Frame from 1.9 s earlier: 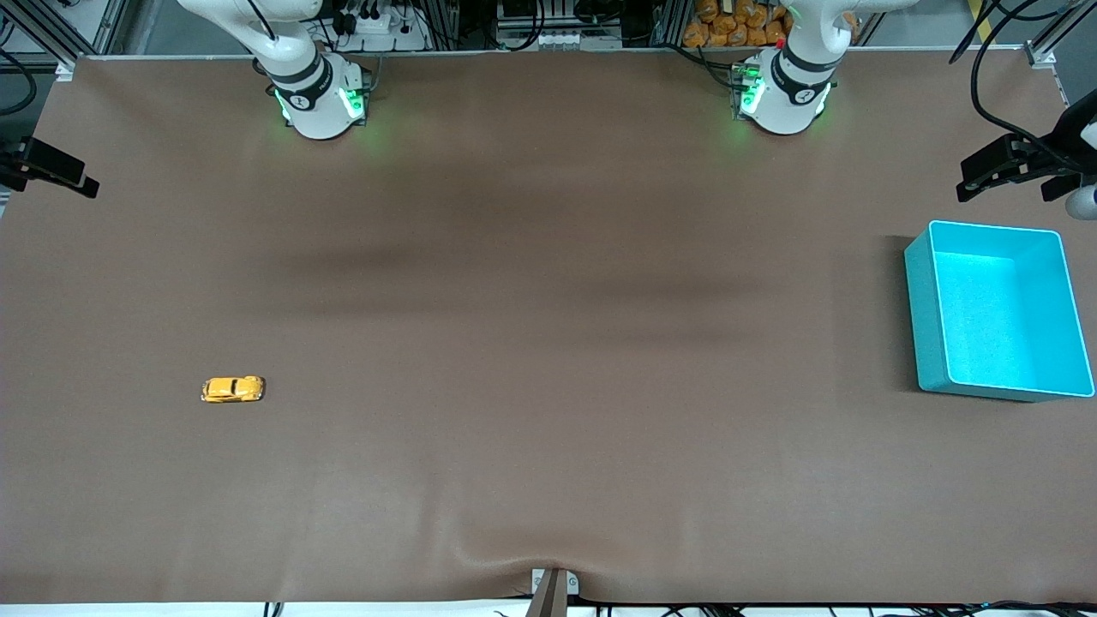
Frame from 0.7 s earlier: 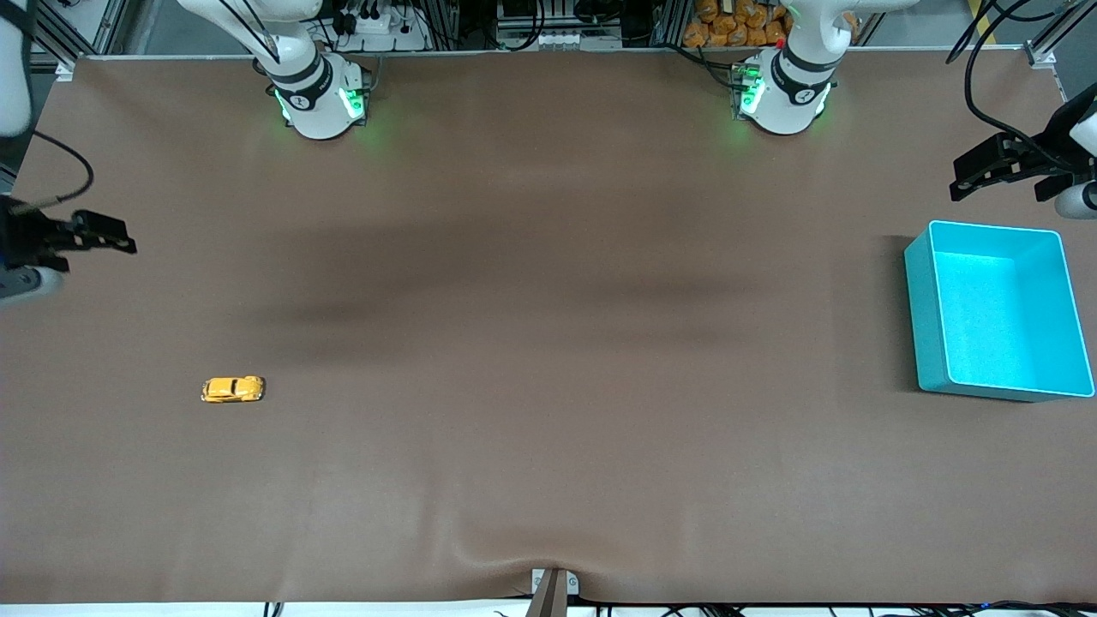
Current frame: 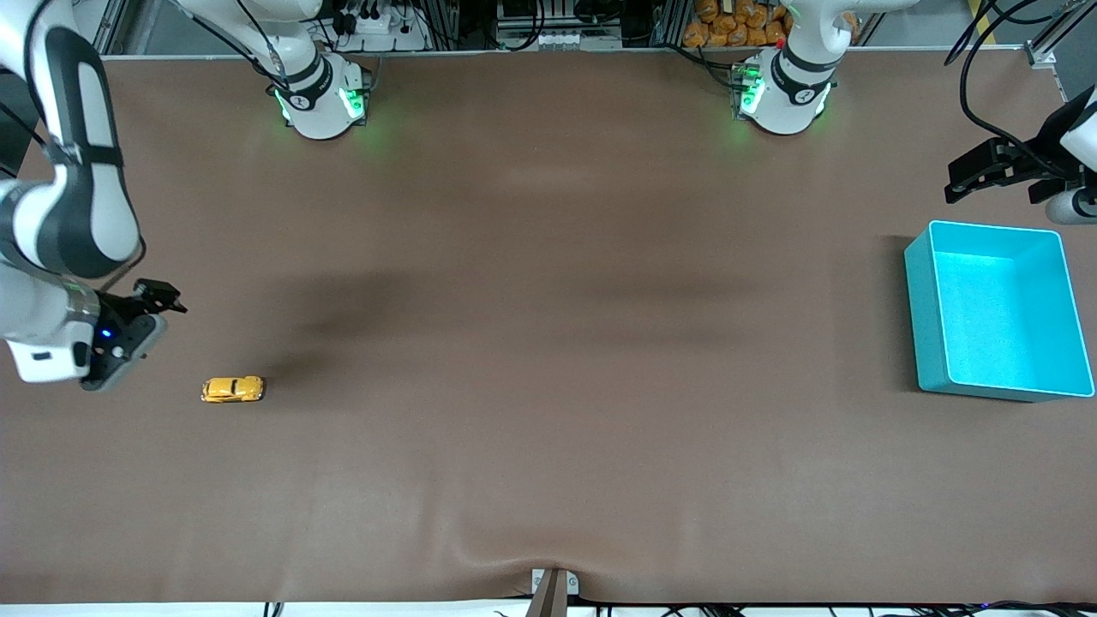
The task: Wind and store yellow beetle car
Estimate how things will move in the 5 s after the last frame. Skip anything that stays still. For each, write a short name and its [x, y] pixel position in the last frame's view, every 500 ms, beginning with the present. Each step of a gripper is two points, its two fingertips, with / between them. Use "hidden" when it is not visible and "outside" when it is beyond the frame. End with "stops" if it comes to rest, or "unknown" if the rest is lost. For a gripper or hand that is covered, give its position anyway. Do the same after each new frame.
yellow beetle toy car: [233, 389] [233, 389] [233, 389] [233, 389] [233, 389] [231, 391] [204, 385] [178, 379] [172, 376] [201, 377] [349, 376]
robot's right gripper: [144, 351]/[181, 309] [195, 389]/[214, 344] [204, 403]/[220, 358] [212, 409]/[225, 364] [217, 409]/[227, 367] [224, 401]/[229, 379] [206, 398]/[210, 377] [176, 392]/[180, 371] [142, 388]/[147, 363] [135, 401]/[144, 358] [132, 406]/[140, 361]

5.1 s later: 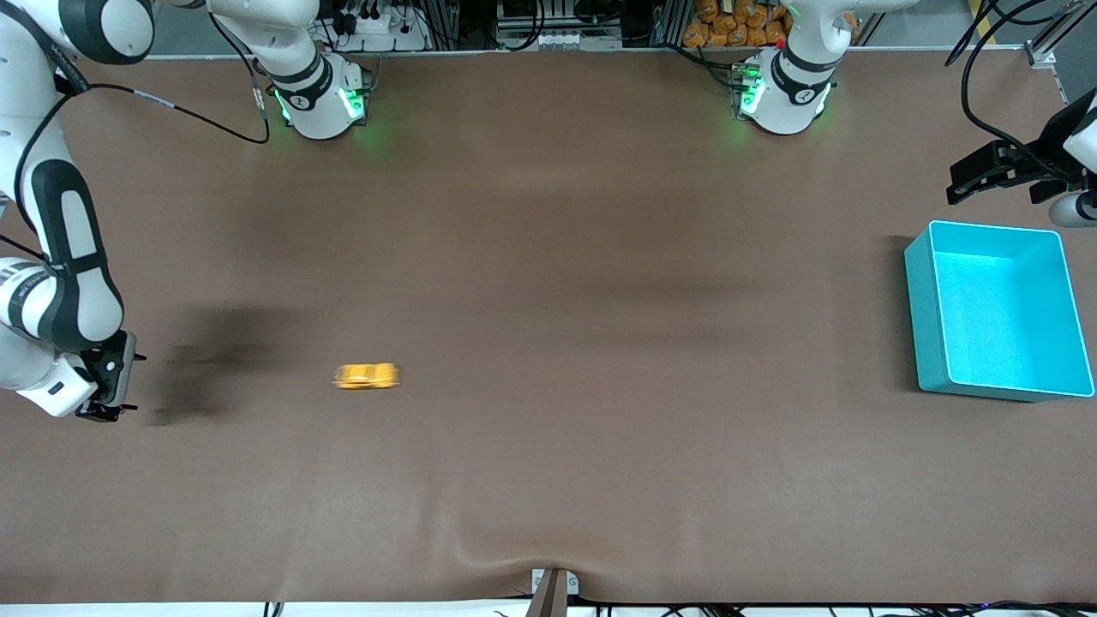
yellow beetle toy car: [367, 375] [522, 369] [599, 363] [616, 362] stops
robot's left gripper: [952, 198]/[1029, 196] [943, 204]/[1016, 201] [928, 216]/[996, 203] [894, 231]/[961, 220] [792, 281]/[850, 260] [718, 332]/[751, 289] [683, 350]/[687, 298] [647, 357]/[647, 308] [631, 368]/[630, 322] [623, 378]/[622, 333] [619, 376]/[619, 332]
robot's right gripper: [133, 406]/[141, 360] [155, 405]/[163, 356] [181, 397]/[190, 346] [179, 380]/[195, 328] [143, 355]/[175, 304] [100, 304]/[153, 263] [78, 256]/[144, 238] [71, 224]/[138, 223] [48, 208]/[110, 209] stops

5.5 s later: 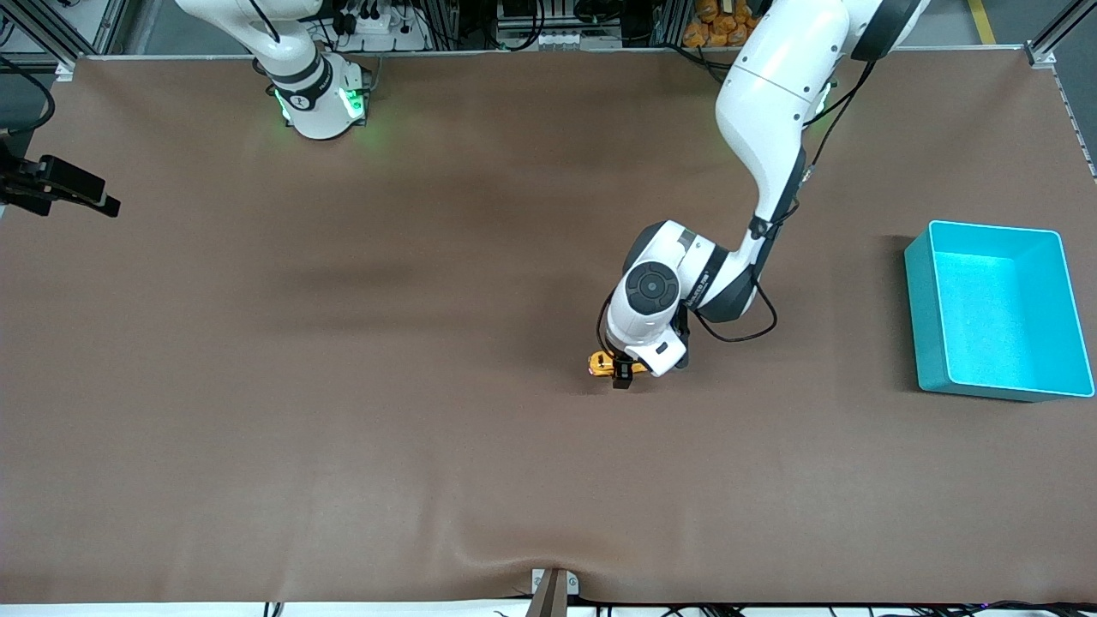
yellow beetle toy car: [617, 362] [617, 362] [619, 360] [634, 377] [691, 394] [779, 388] [868, 373] [924, 353] [980, 334] [1001, 326] [989, 329]
robot's left gripper: [618, 375]/[618, 333] [616, 373]/[617, 340] [615, 369]/[616, 347] [631, 384]/[632, 363] [681, 403]/[686, 381] [775, 394]/[787, 373] [871, 380]/[888, 362] [958, 355]/[980, 341] [992, 329]/[1014, 318] [984, 327]/[1005, 317] [978, 332]/[998, 323]
robot's right gripper: [52, 209]/[115, 209] [53, 209]/[116, 210] [54, 210]/[117, 210] [59, 211]/[121, 210] [70, 212]/[132, 210] [107, 218]/[170, 211] [102, 218]/[164, 213] [55, 201]/[119, 193] [63, 194]/[126, 186] stops

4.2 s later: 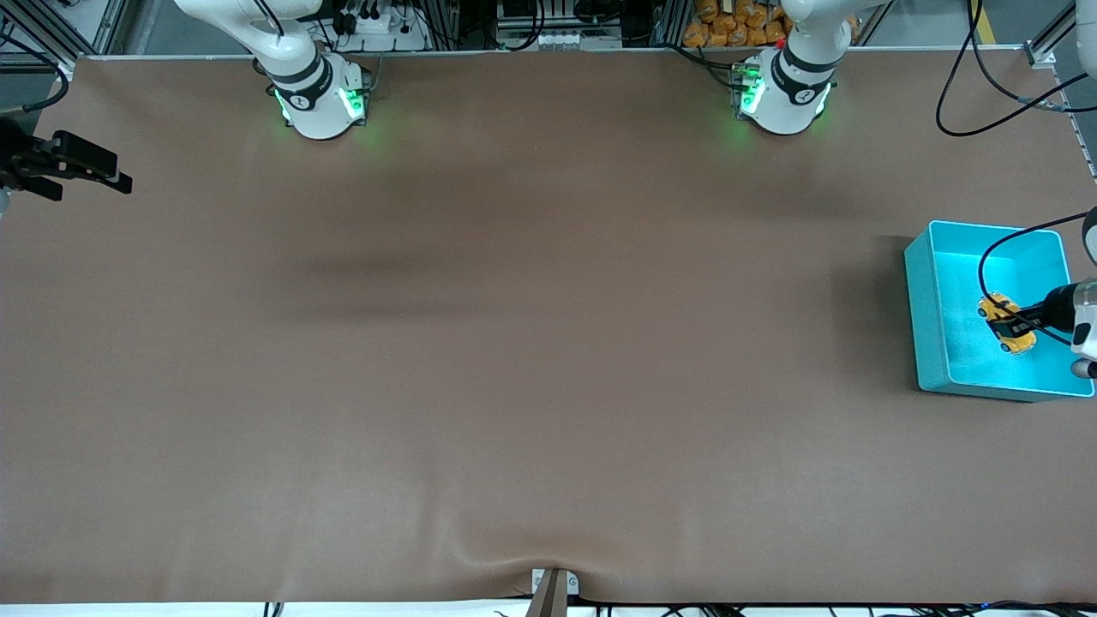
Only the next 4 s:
yellow beetle toy car: [1008, 324] [995, 327] [982, 330] [972, 331] stops
robot's left gripper: [997, 325]/[1019, 315] [977, 331]/[997, 322] [976, 333]/[1002, 322] [980, 342]/[1023, 324] [1035, 339]/[1094, 330] [1039, 304]/outside [1026, 249]/outside [950, 221]/[1034, 232] [939, 216]/[1020, 221]
robot's right gripper: [65, 194]/[128, 186] [67, 194]/[130, 187] [69, 195]/[131, 187] [69, 195]/[131, 187] [69, 195]/[132, 187] [69, 195]/[132, 187] [61, 197]/[126, 188] [40, 189]/[108, 180] [39, 189]/[108, 180]

